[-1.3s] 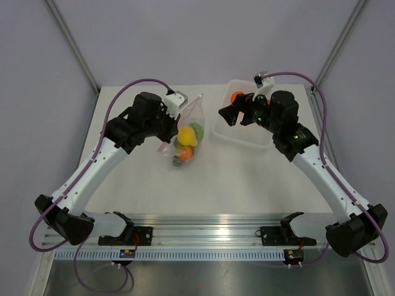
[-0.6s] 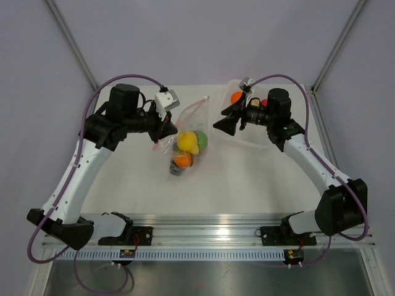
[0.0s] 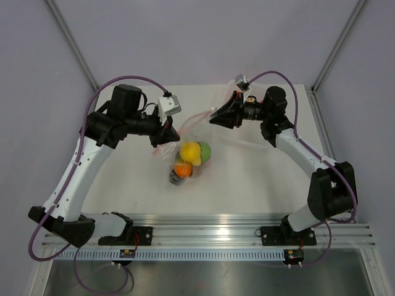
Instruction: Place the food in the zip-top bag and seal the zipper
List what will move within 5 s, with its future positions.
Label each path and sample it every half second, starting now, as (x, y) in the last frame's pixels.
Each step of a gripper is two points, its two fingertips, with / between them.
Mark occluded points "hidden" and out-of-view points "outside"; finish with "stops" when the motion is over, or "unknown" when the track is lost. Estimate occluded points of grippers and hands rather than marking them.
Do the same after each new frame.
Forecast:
clear zip-top bag of toy food: (187, 149) (192, 147) (196, 148) (196, 149) (196, 149) stops
robot's left gripper: (180, 137)/(180, 138) (180, 136)/(181, 137) (173, 104)/(189, 122) (202, 104)/(215, 120) (210, 109)/(220, 122) (216, 114)/(219, 119) (218, 118)/(218, 118) (214, 119)/(214, 120) stops
robot's right gripper: (210, 121)/(210, 117) (210, 120)/(210, 120) (213, 121)/(213, 121) (214, 123)/(214, 123) (213, 123)/(213, 123) (213, 124)/(213, 124) (213, 126)/(214, 124) (214, 125)/(215, 121) (213, 123)/(213, 123) (213, 122)/(213, 122) (214, 118)/(214, 118)

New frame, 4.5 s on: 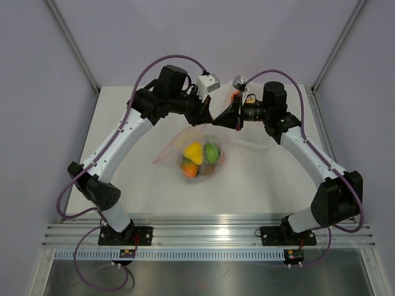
clear zip-top bag of toy food: (194, 153) (195, 152) (198, 152) (203, 148) (206, 144) (204, 142) (193, 133) (170, 108) (175, 128) (183, 155) (183, 155)
robot's left gripper: (212, 120)/(213, 120) (212, 119)/(213, 119) (210, 123)/(210, 123) (198, 142)/(198, 142) (183, 155)/(183, 156) (176, 155)/(176, 155) (154, 132)/(155, 132) (131, 88)/(131, 88) (140, 143)/(154, 141) (133, 149)/(152, 147) (128, 146)/(148, 143)
robot's right gripper: (213, 122)/(213, 122) (214, 118)/(214, 118) (215, 117)/(215, 117) (219, 110)/(219, 110) (224, 104)/(224, 104) (223, 103)/(223, 103) (216, 100)/(216, 100) (196, 74)/(196, 74) (196, 116)/(197, 115) (211, 125)/(223, 118) (267, 135)/(290, 140)

